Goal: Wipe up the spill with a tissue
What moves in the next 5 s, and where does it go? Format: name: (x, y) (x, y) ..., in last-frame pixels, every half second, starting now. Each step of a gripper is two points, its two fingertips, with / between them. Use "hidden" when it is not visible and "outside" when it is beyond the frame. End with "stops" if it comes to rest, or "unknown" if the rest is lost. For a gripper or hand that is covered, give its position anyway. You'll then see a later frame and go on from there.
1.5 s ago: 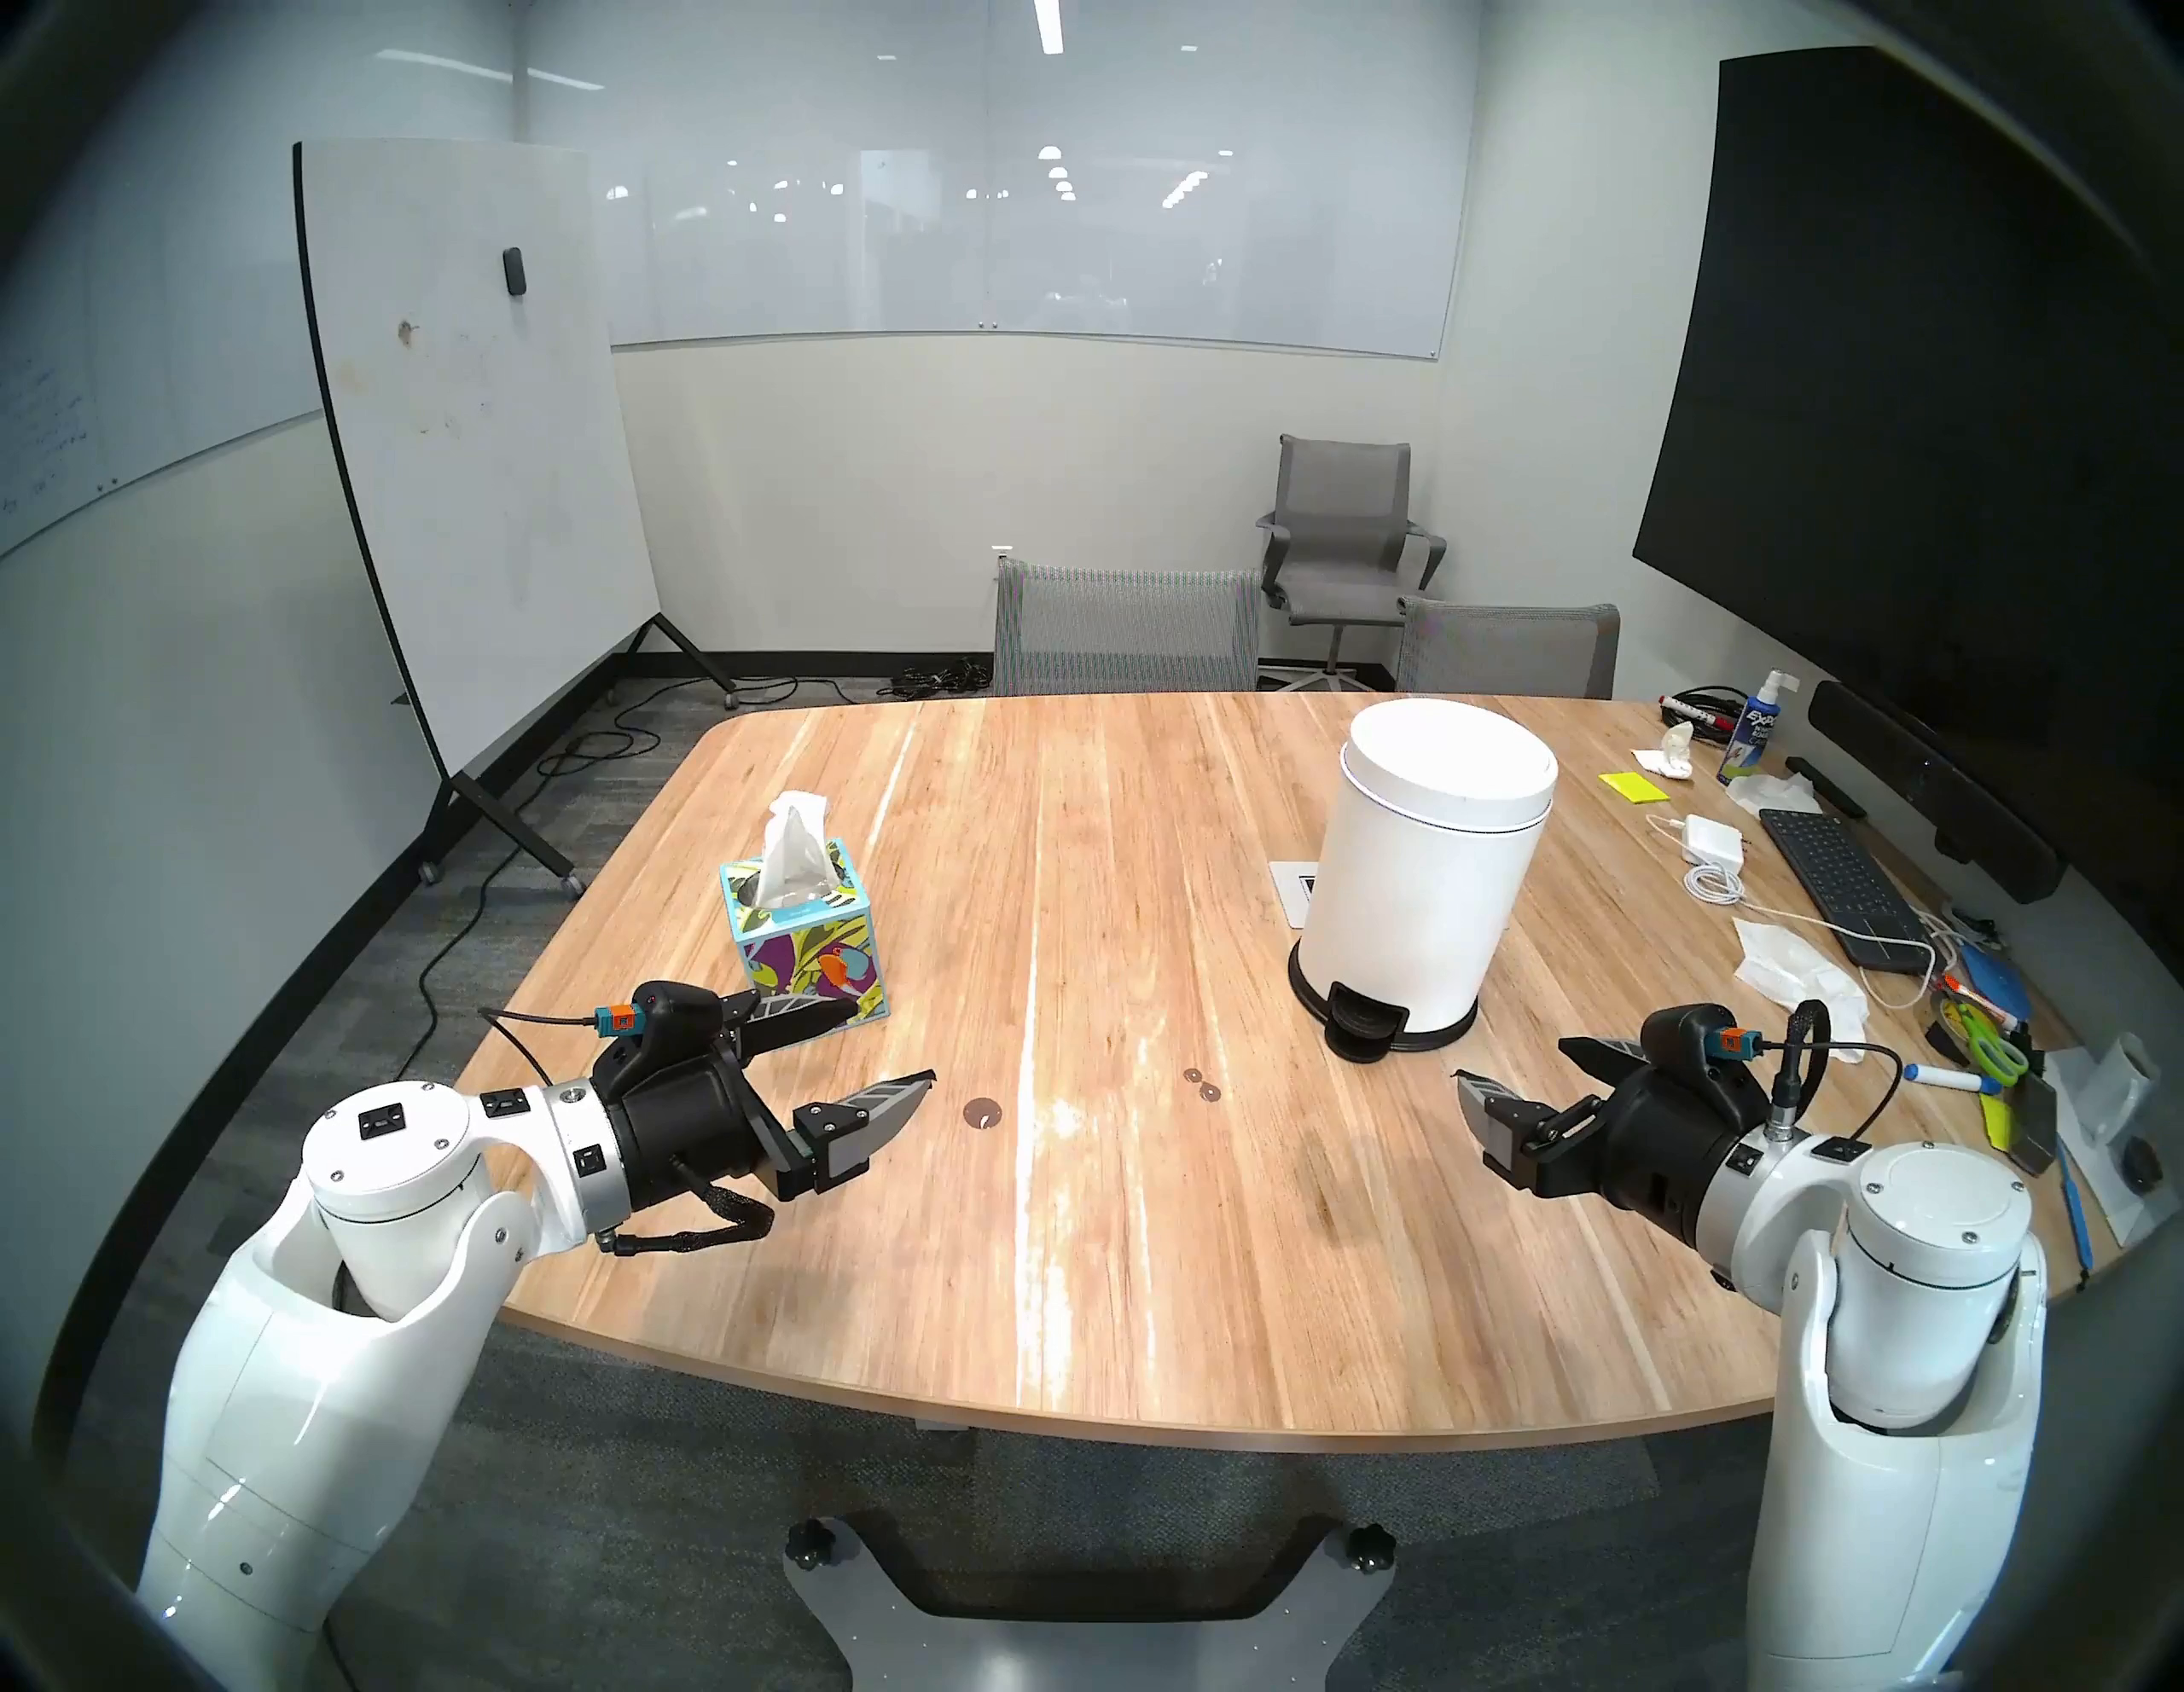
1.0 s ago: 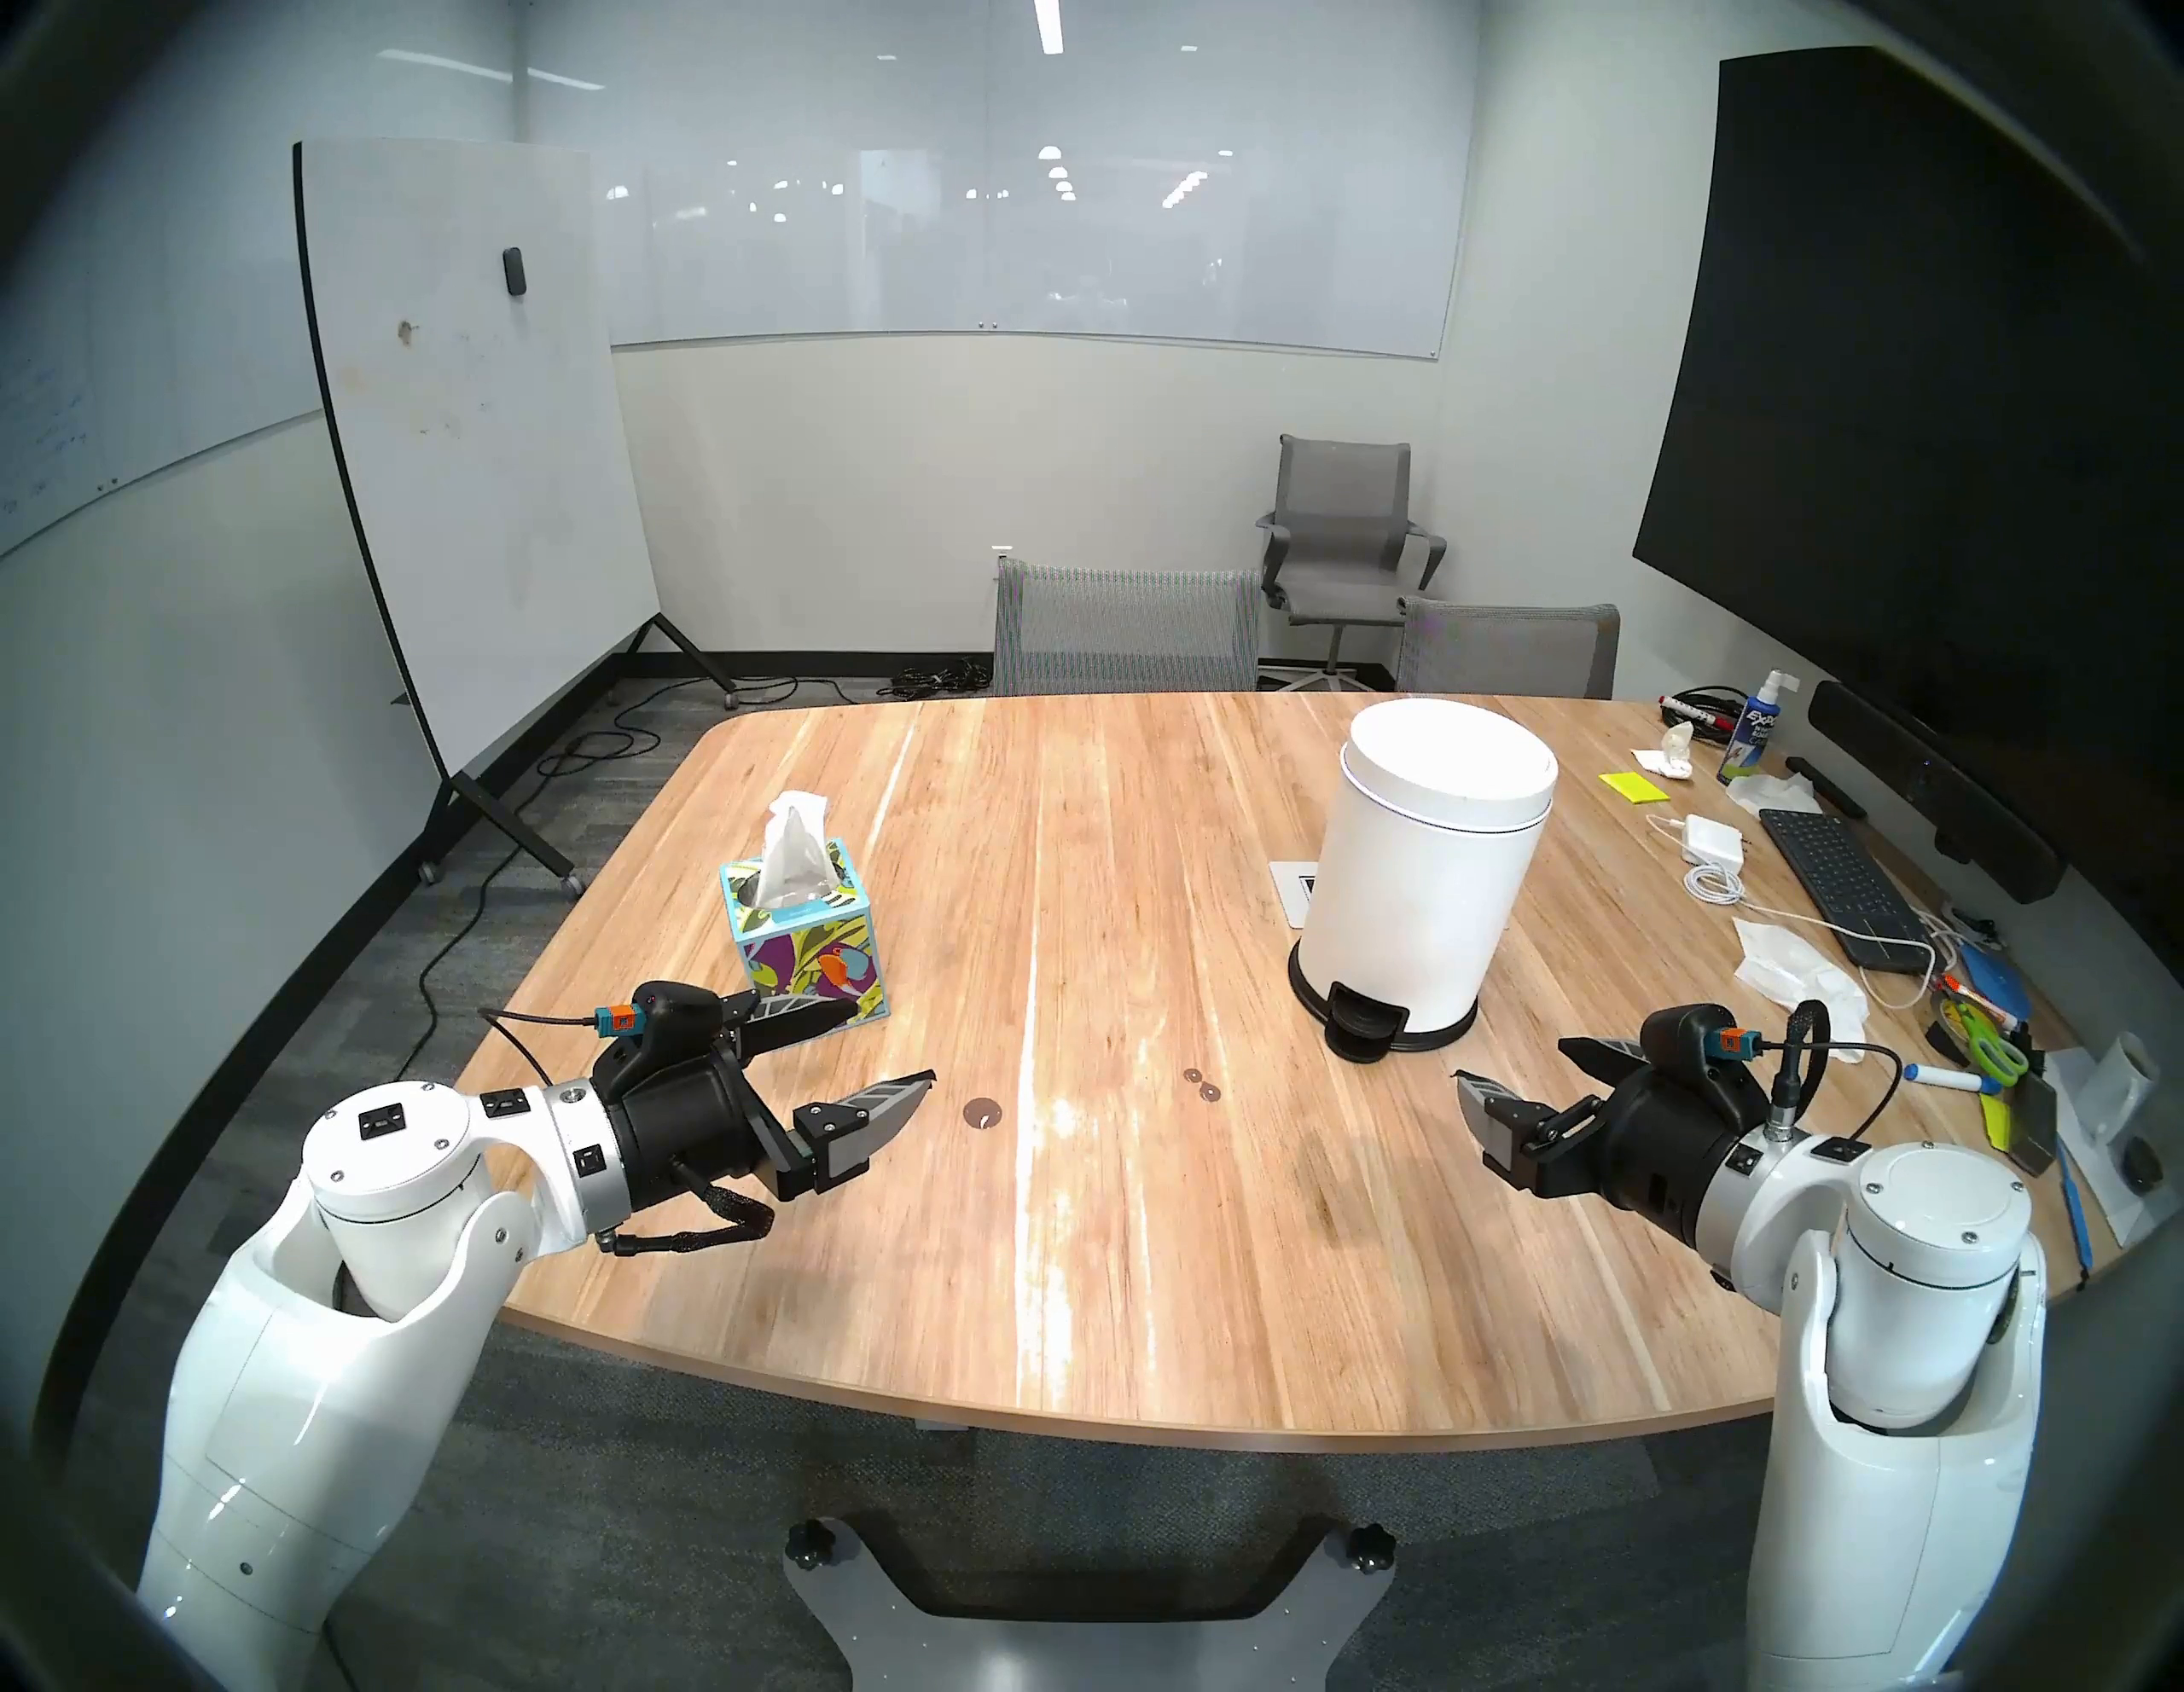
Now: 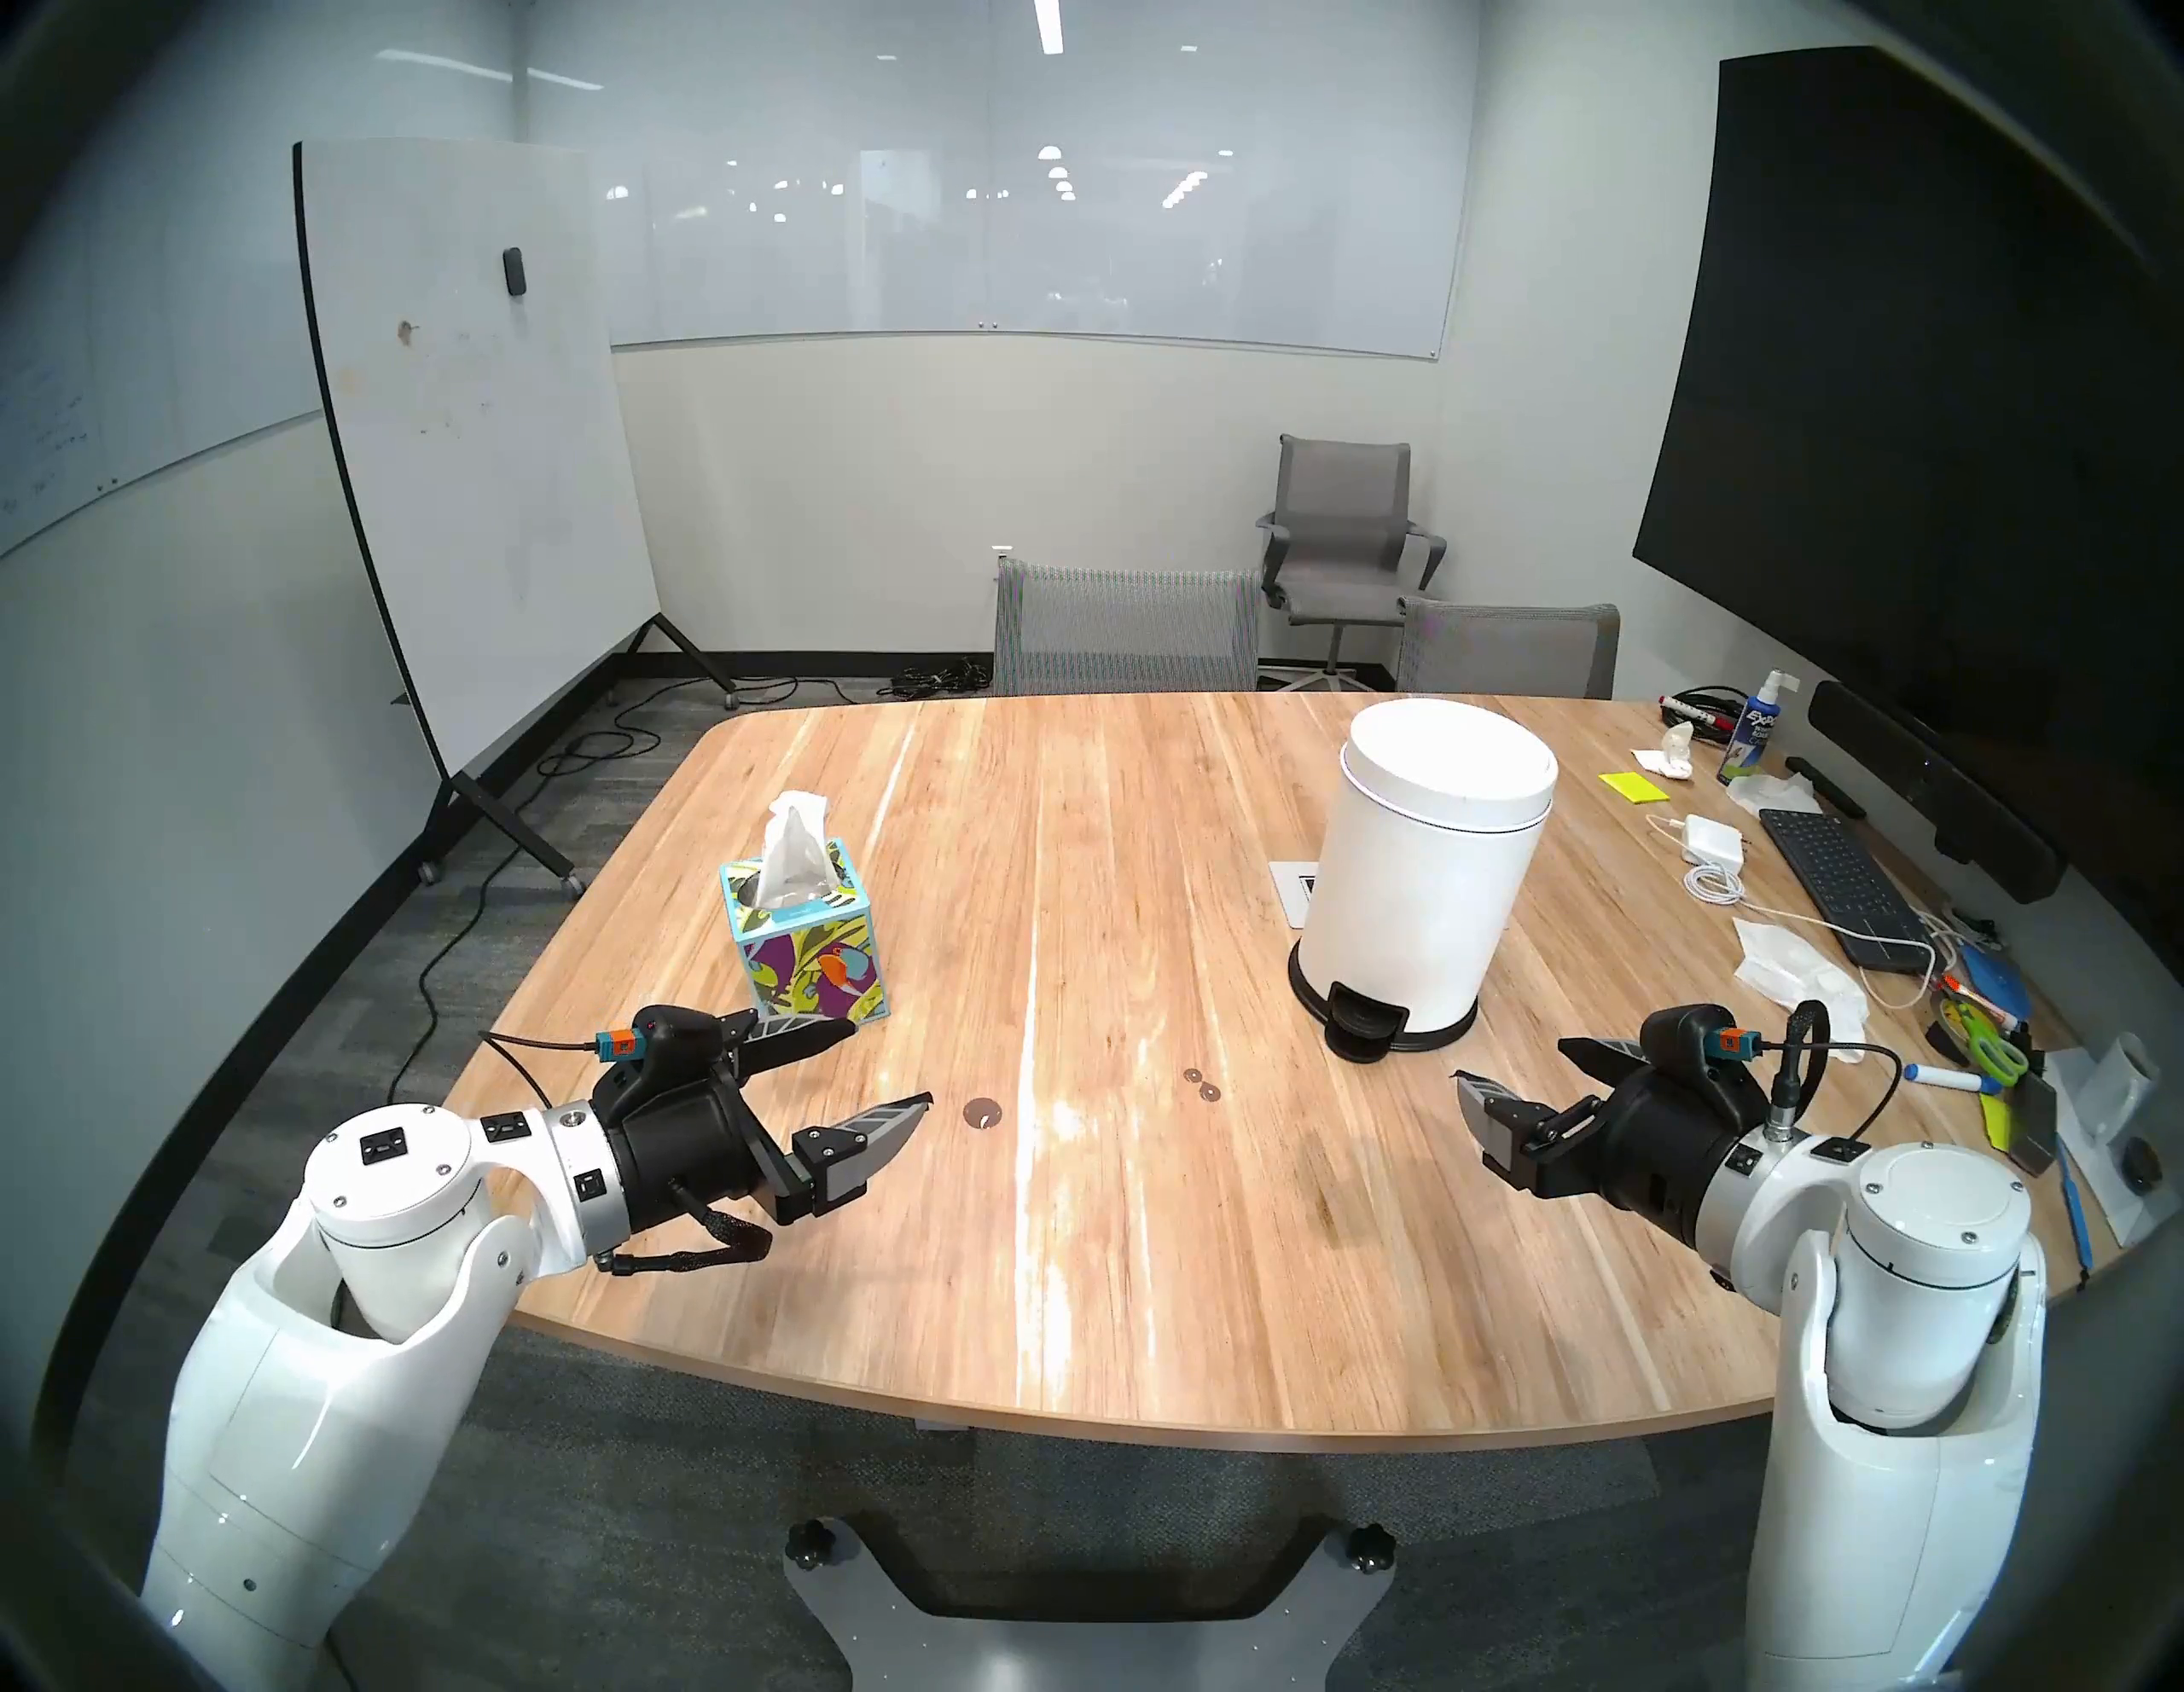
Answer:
robot's left gripper: (861, 1025)/(929, 1090) (861, 998)/(929, 1059) (818, 949)/(881, 1005) (789, 870)/(847, 926) (767, 848)/(821, 899) (754, 826)/(810, 873) (760, 823)/(819, 868) (755, 814)/(816, 857) (751, 824)/(812, 865) (754, 838)/(815, 876) (758, 819)/(819, 857)

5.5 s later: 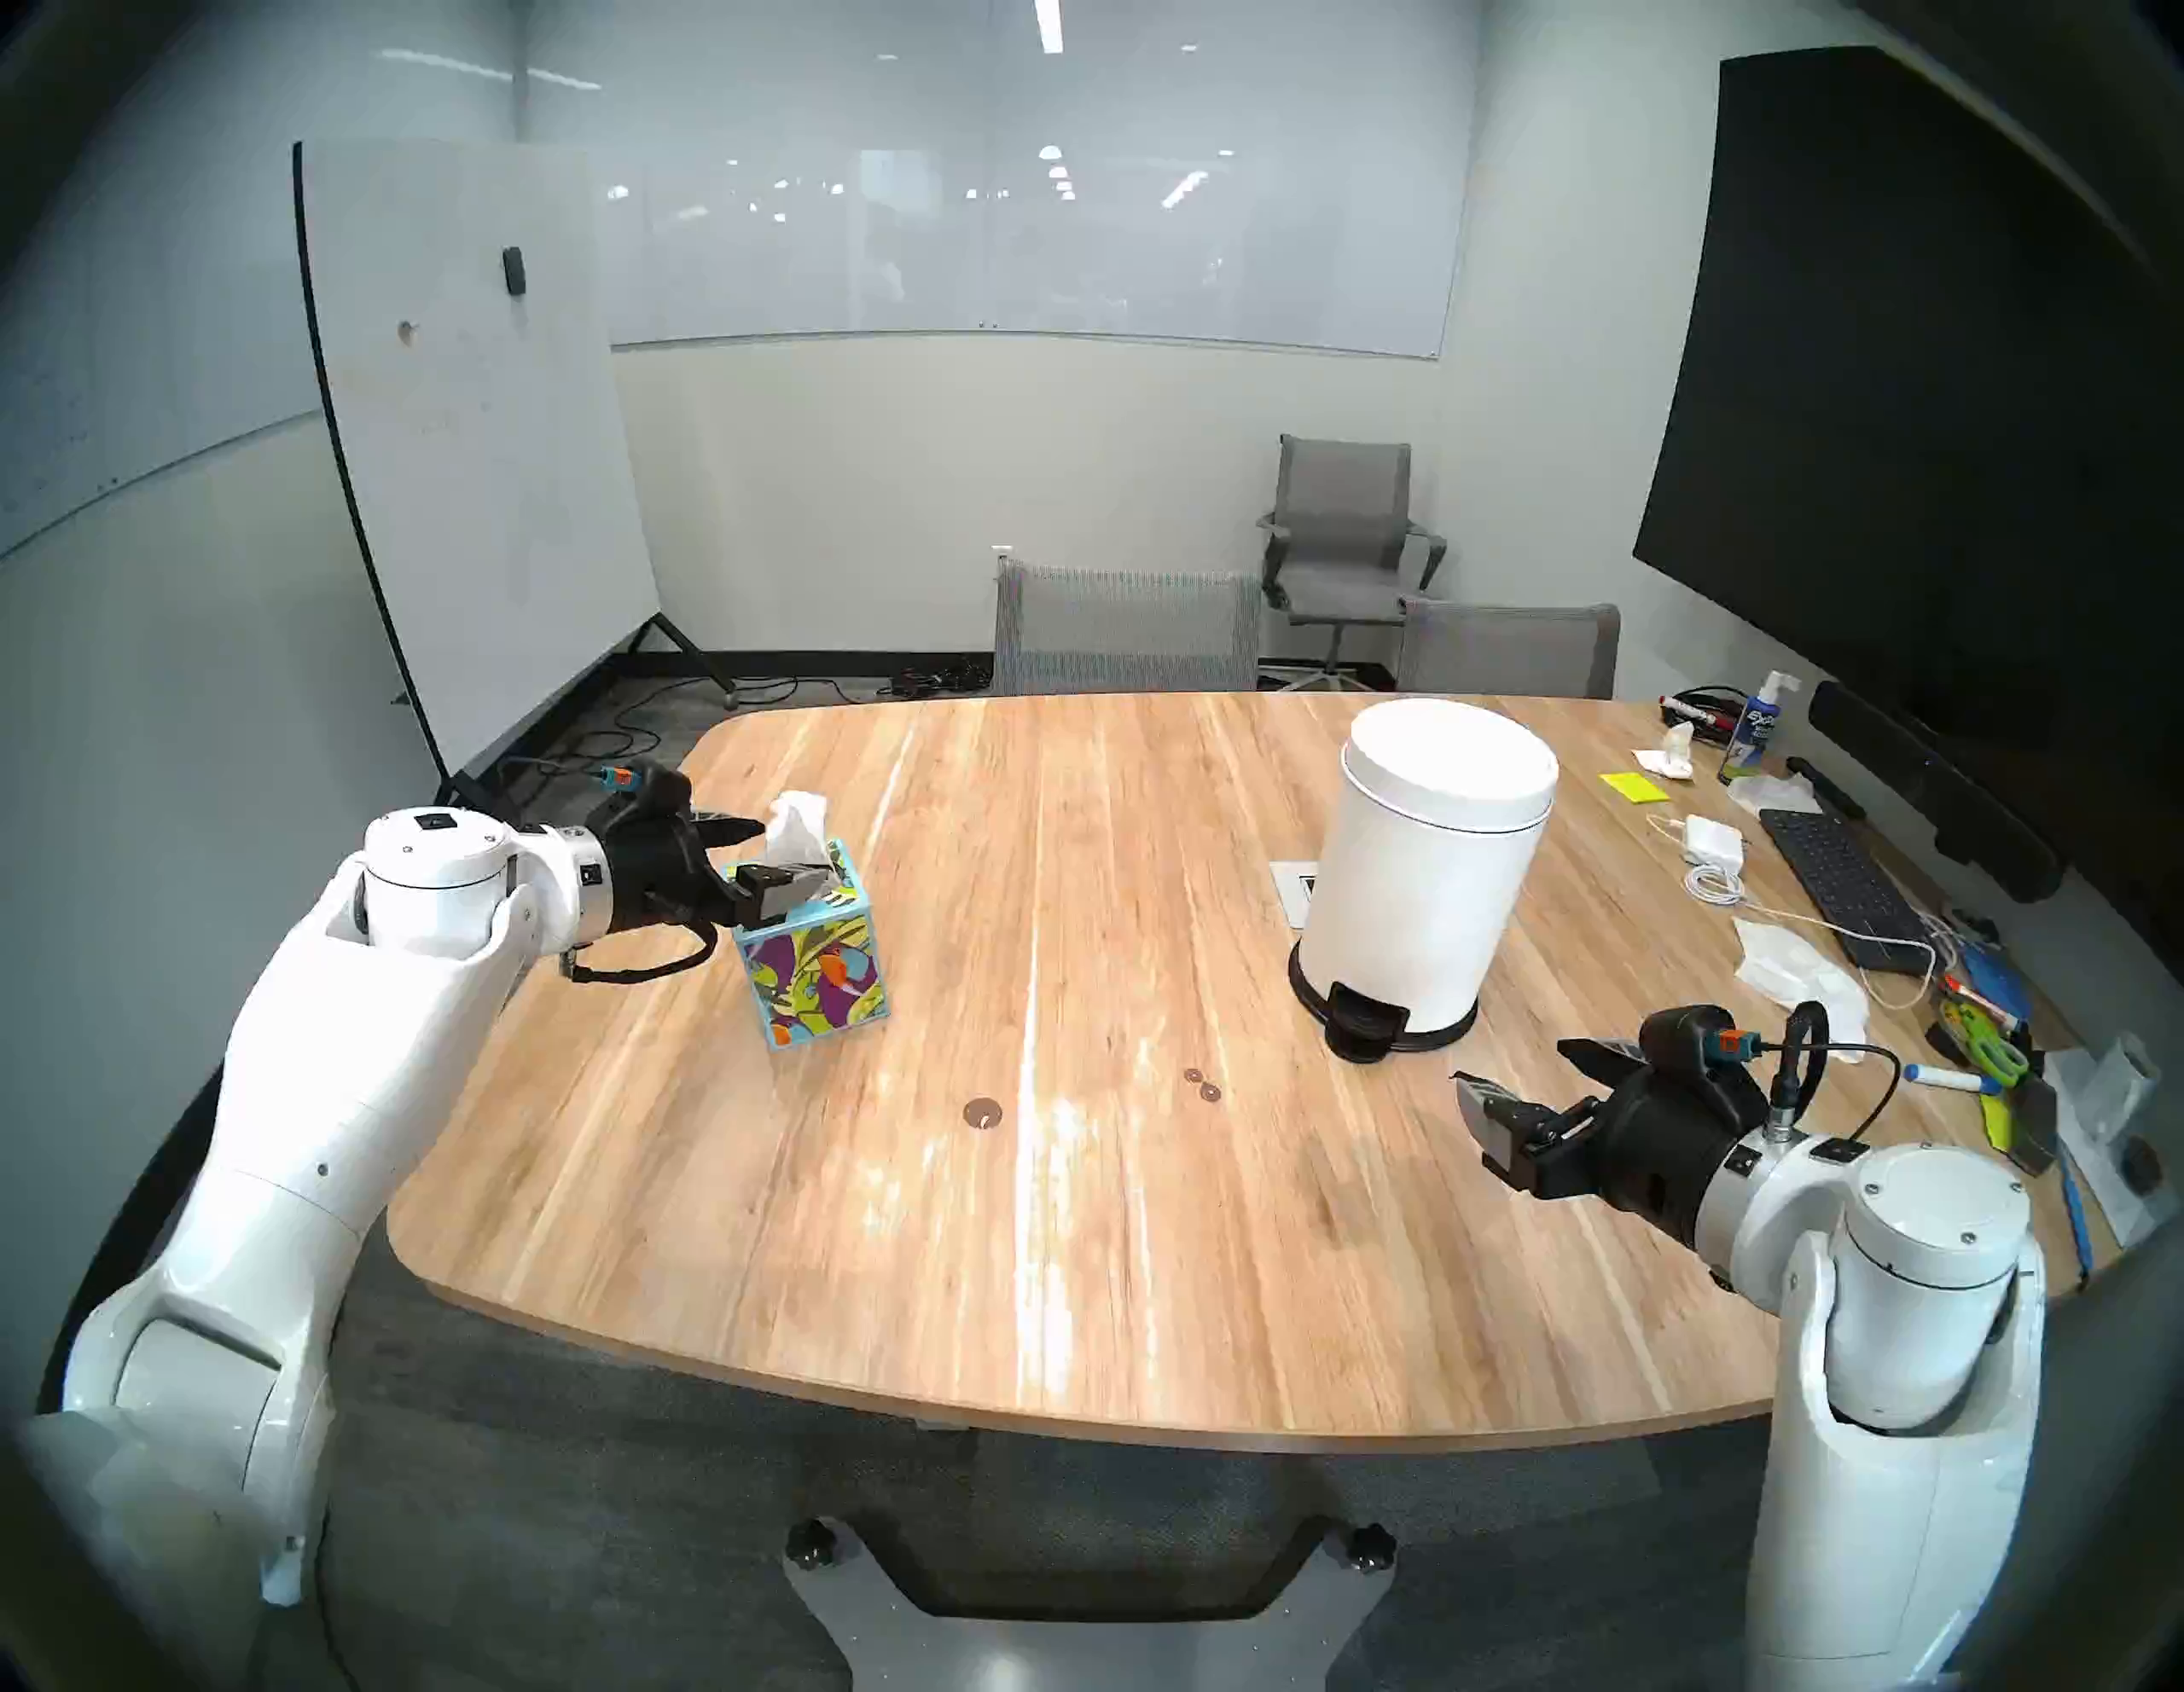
white tissue: (795, 856) (795, 856) (798, 856) (800, 855) (801, 851) (798, 846) (798, 826) (795, 781) (774, 733) (762, 700) (783, 754)
robot's left gripper: (766, 824)/(827, 862) (769, 827)/(826, 862) (788, 840)/(809, 853) (796, 844)/(798, 846) (785, 827)/(788, 828) (777, 795)/(779, 797) (777, 748)/(779, 749) (762, 672)/(764, 673) (753, 618)/(756, 619) (745, 563)/(748, 564) (741, 574)/(743, 574)

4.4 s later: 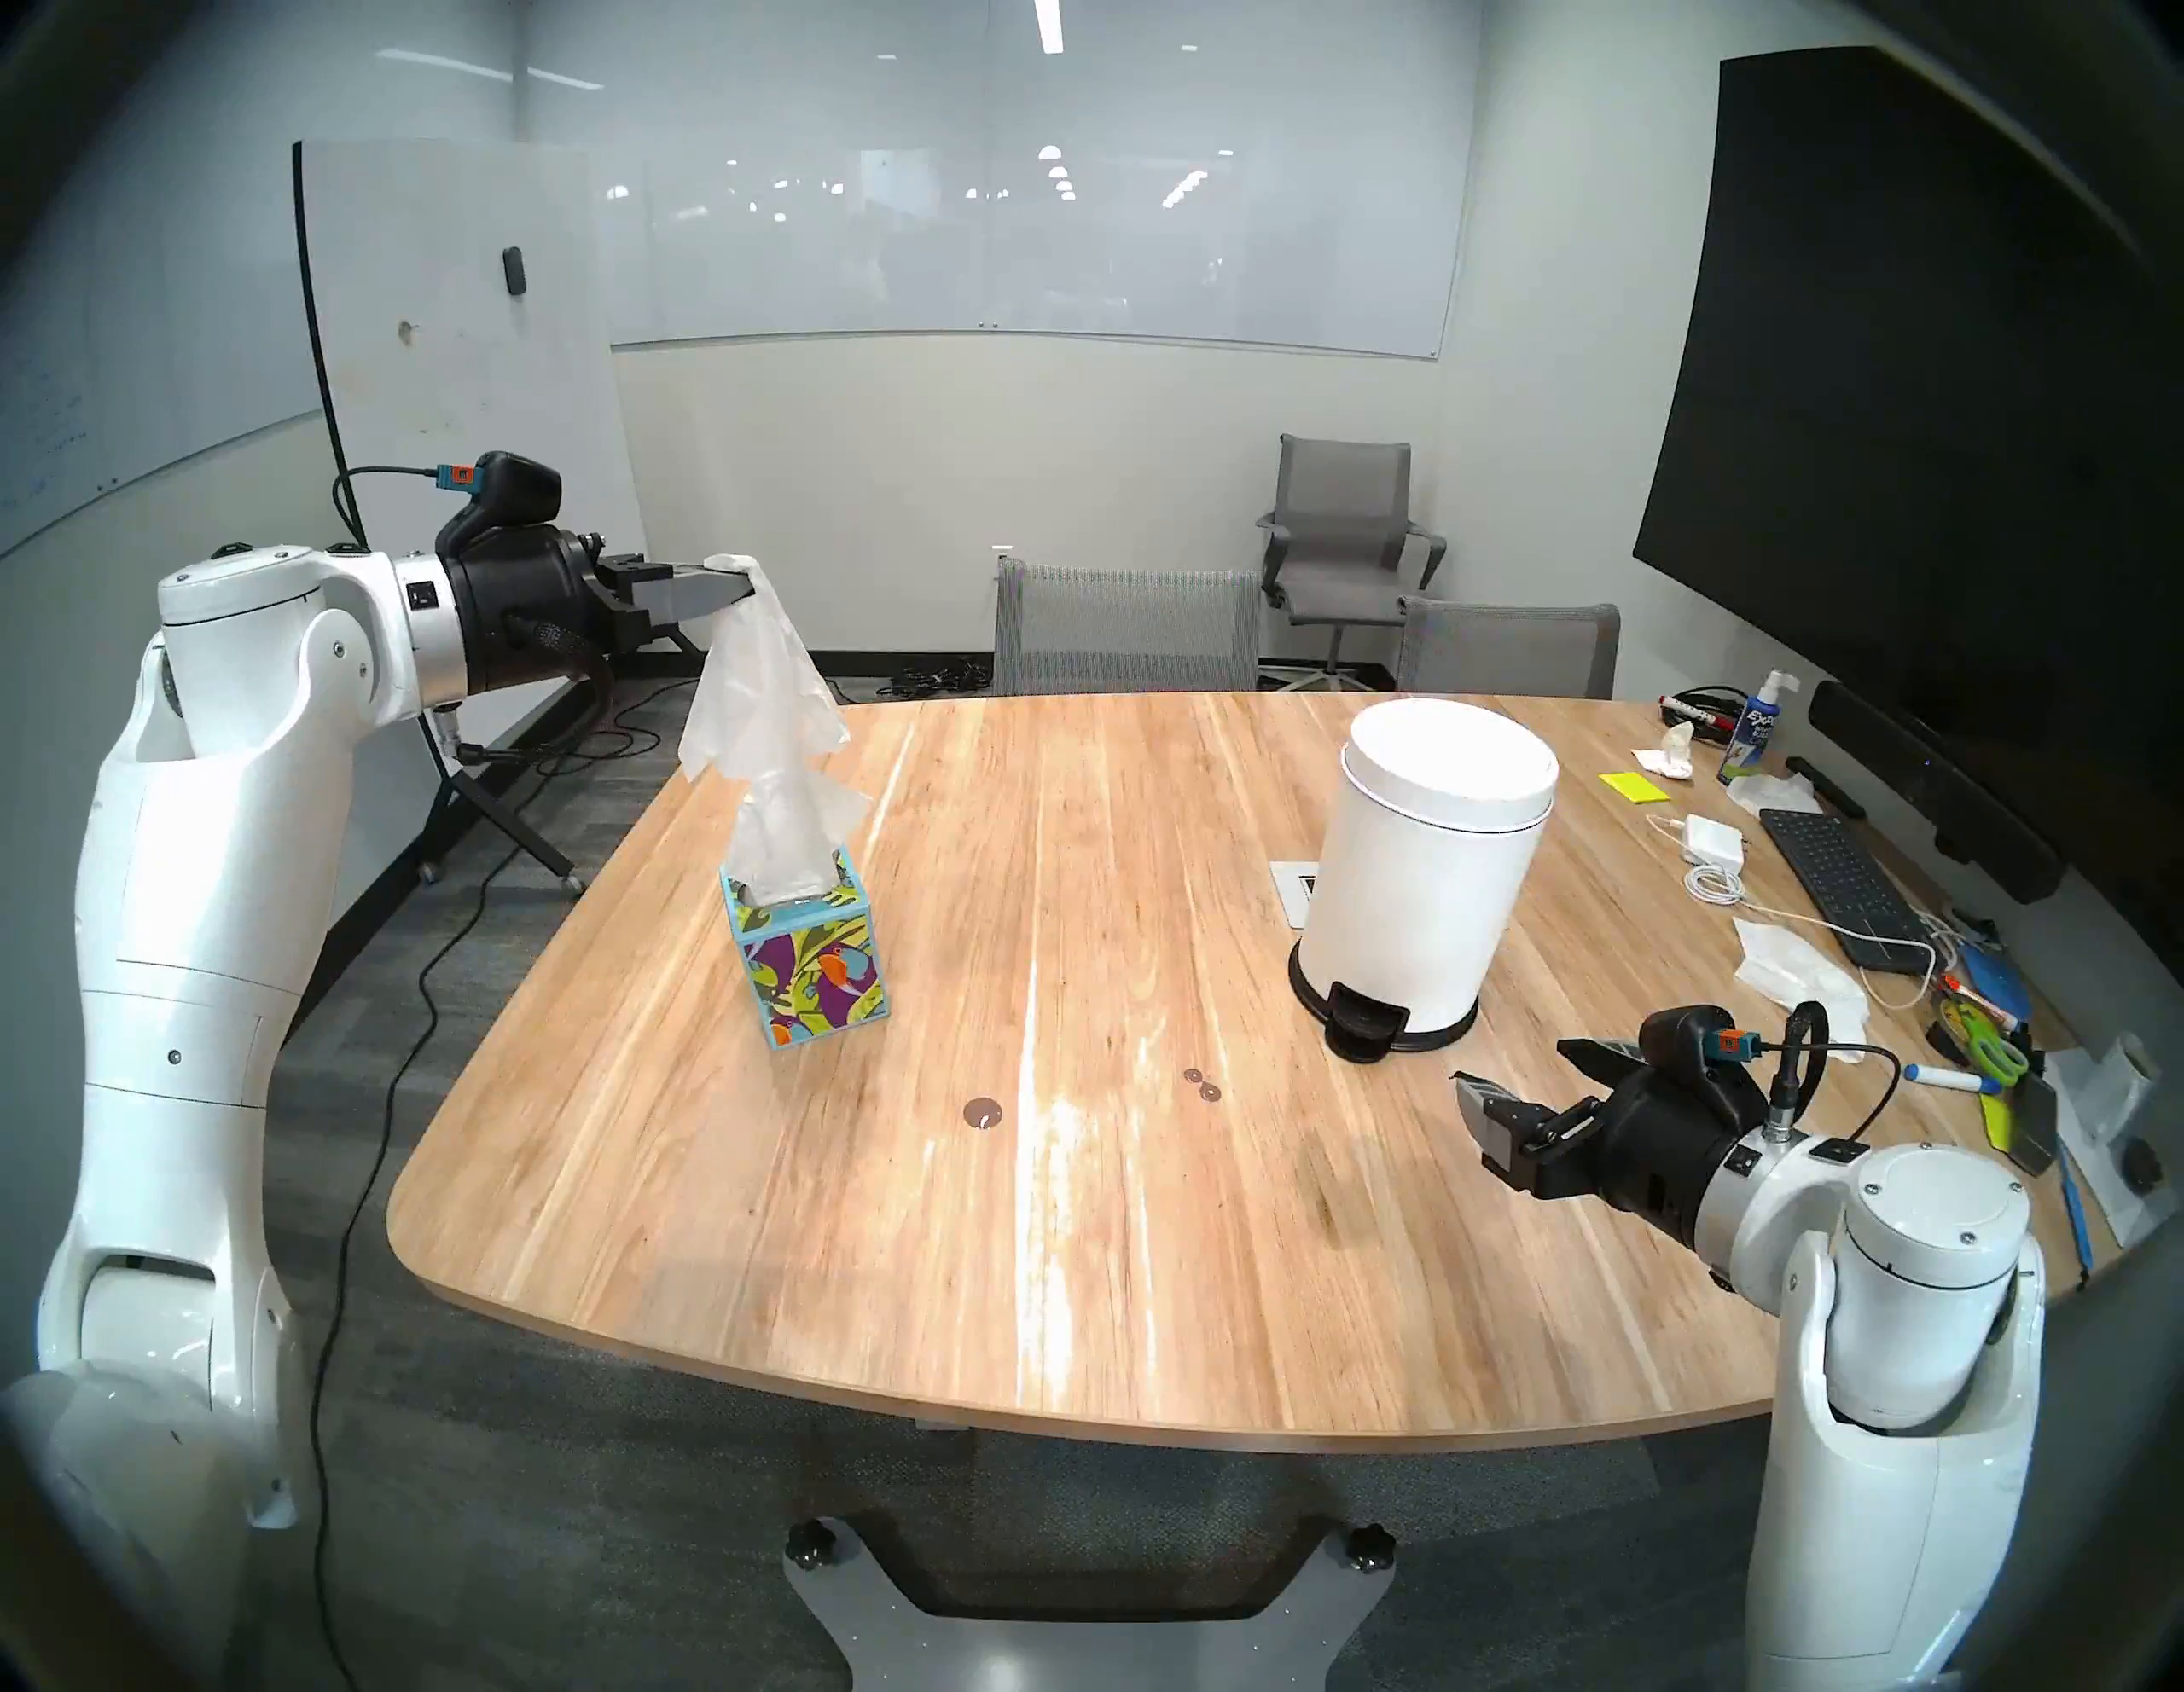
white tissue: (758, 689) (779, 743) (800, 797) (833, 870) (865, 934) (891, 1017) (900, 1041) (910, 1065) (921, 1088) (934, 1103) (952, 1116)
robot's left gripper: (747, 572)/(749, 573) (740, 560)/(742, 560) (765, 646)/(767, 646) (820, 740)/(822, 741) (865, 832)/(867, 833) (898, 906)/(900, 908) (904, 953)/(906, 954) (923, 987)/(926, 989) (935, 1027)/(937, 1028) (956, 1079)/(958, 1081) (979, 1104)/(981, 1106)

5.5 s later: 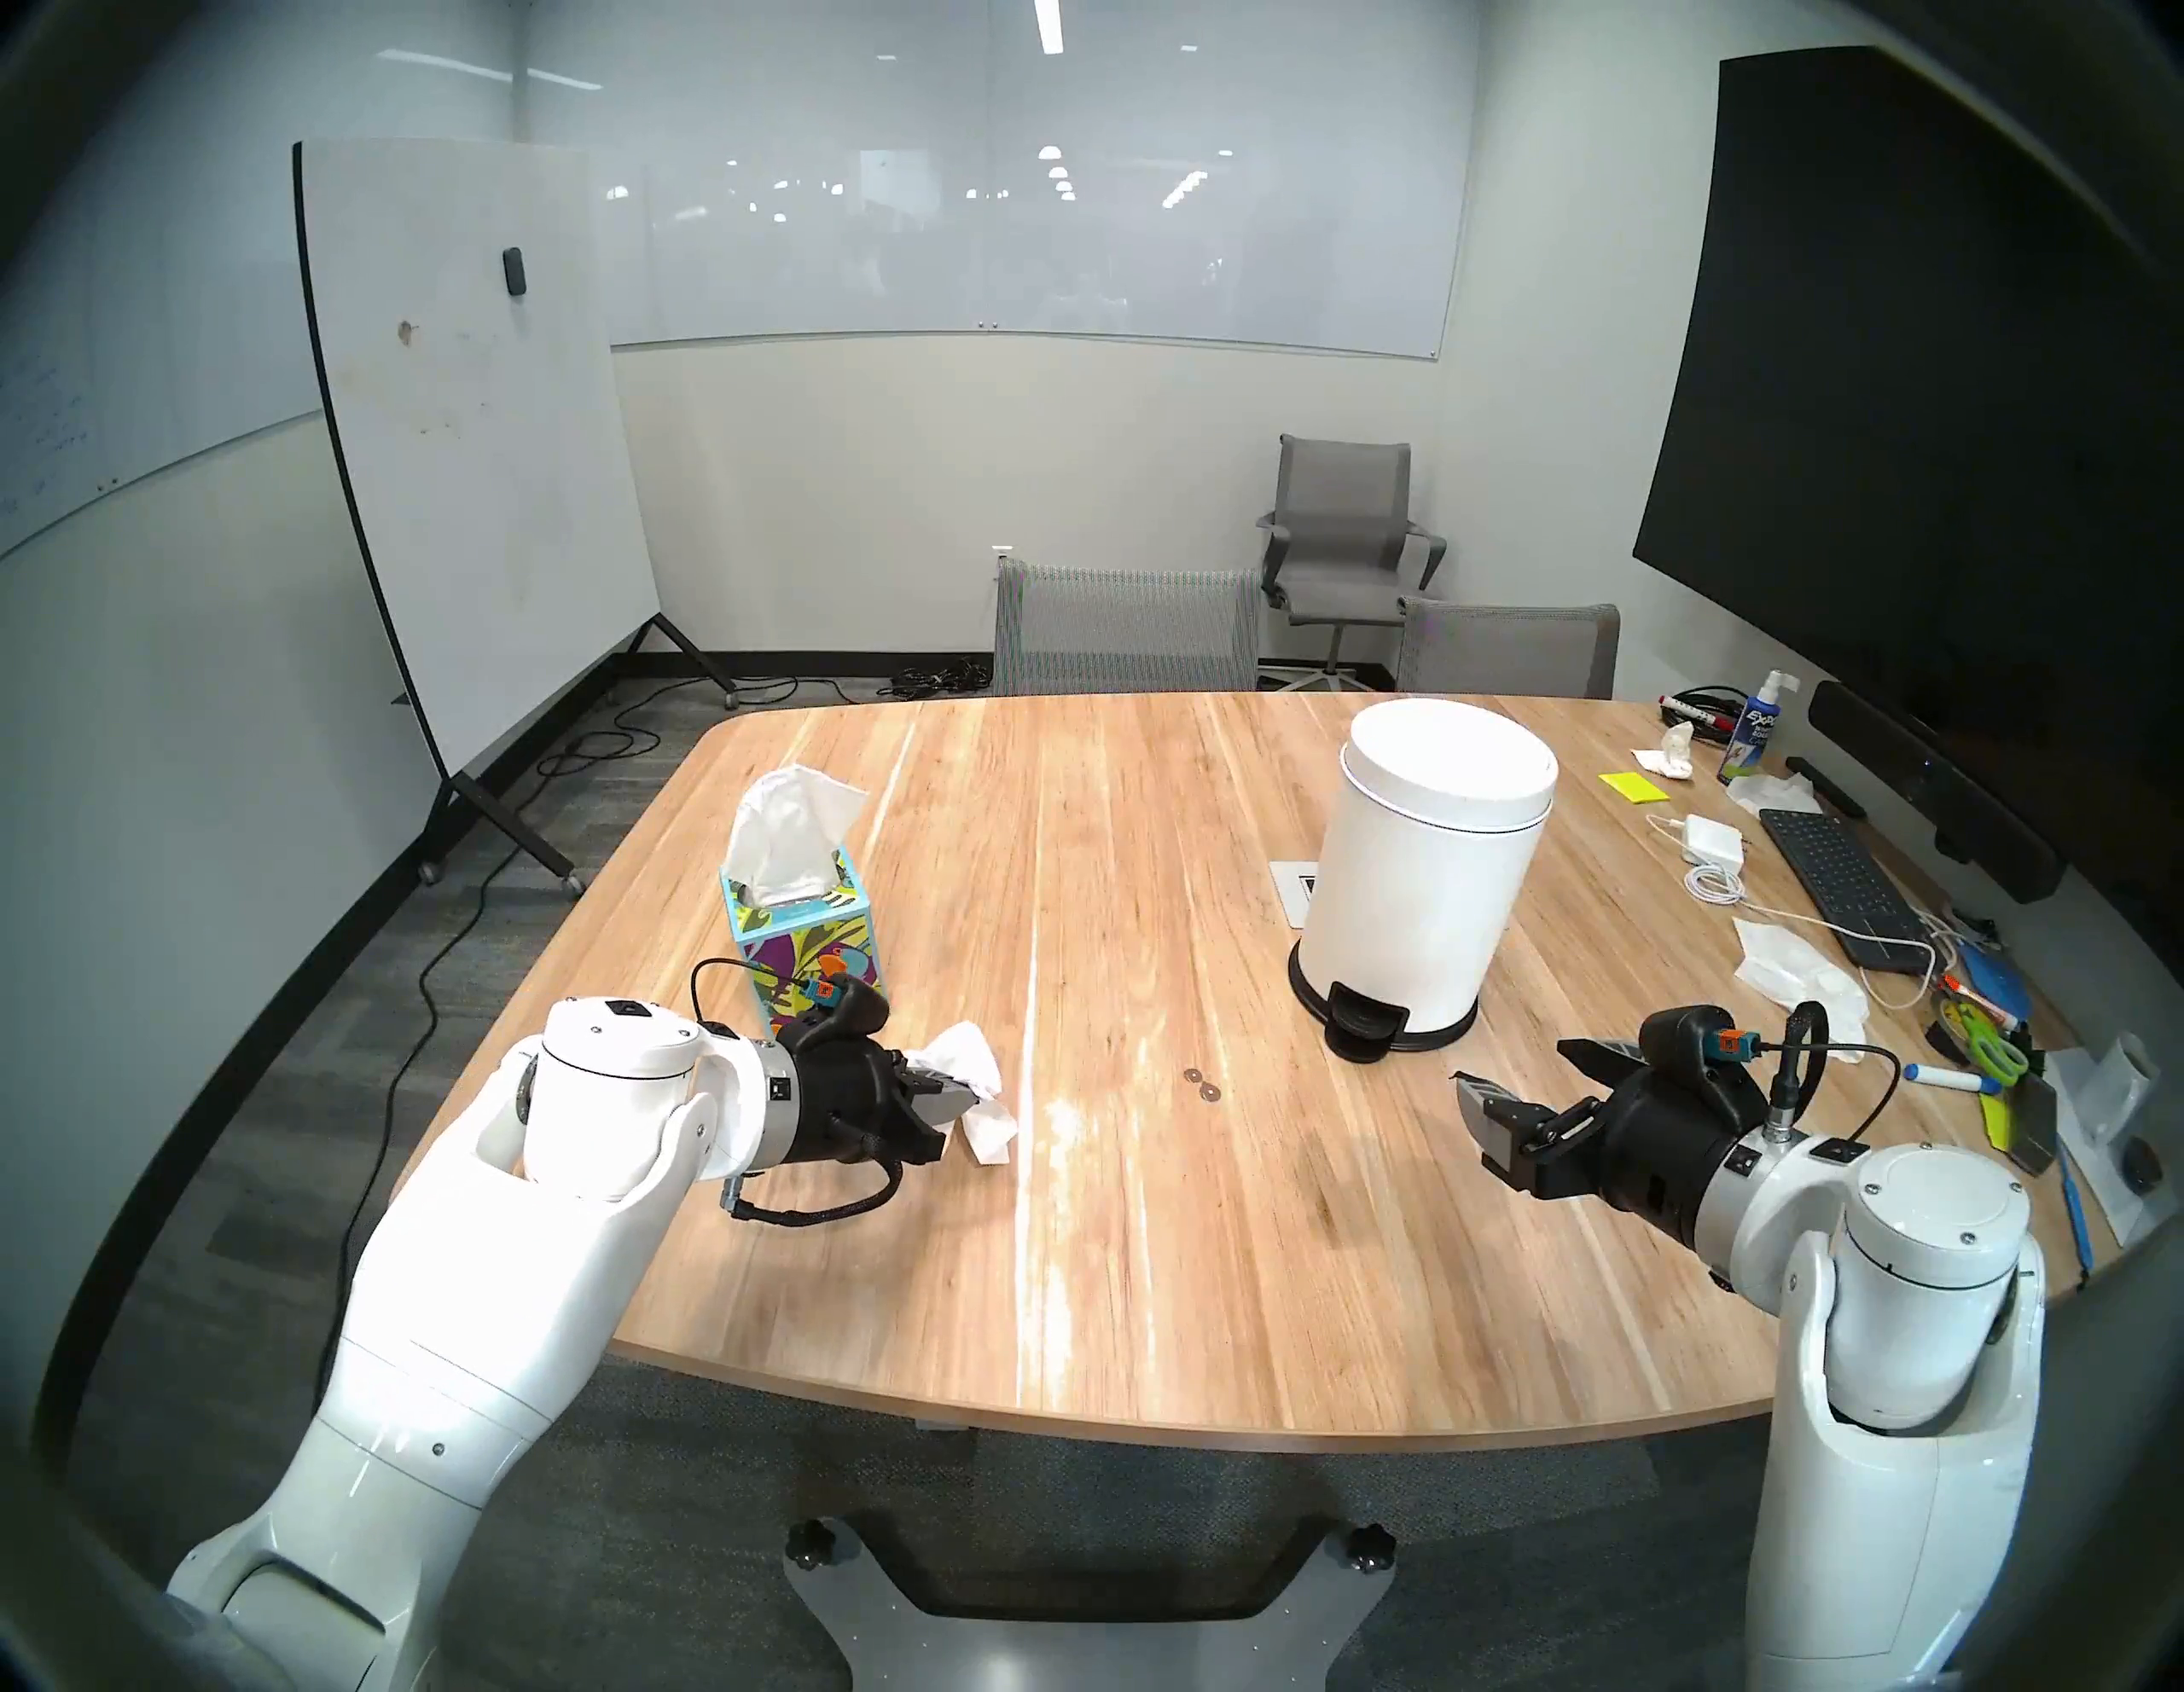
white tissue: (959, 1092) (976, 1068) (981, 1102) (960, 1103) (955, 1133) (956, 1171) stops
robot's left gripper: (979, 1088)/(982, 1089) (965, 1034)/(1009, 1057) (948, 1026)/(1000, 1056) (932, 1015)/(993, 1049) (924, 993)/(984, 1025) (926, 1050)/(989, 1098) (930, 1039)/(994, 1088) (907, 1072)/(970, 1126) (908, 1119)/(971, 1175) (920, 1109)/(984, 1163) (945, 1117)/(965, 1134)

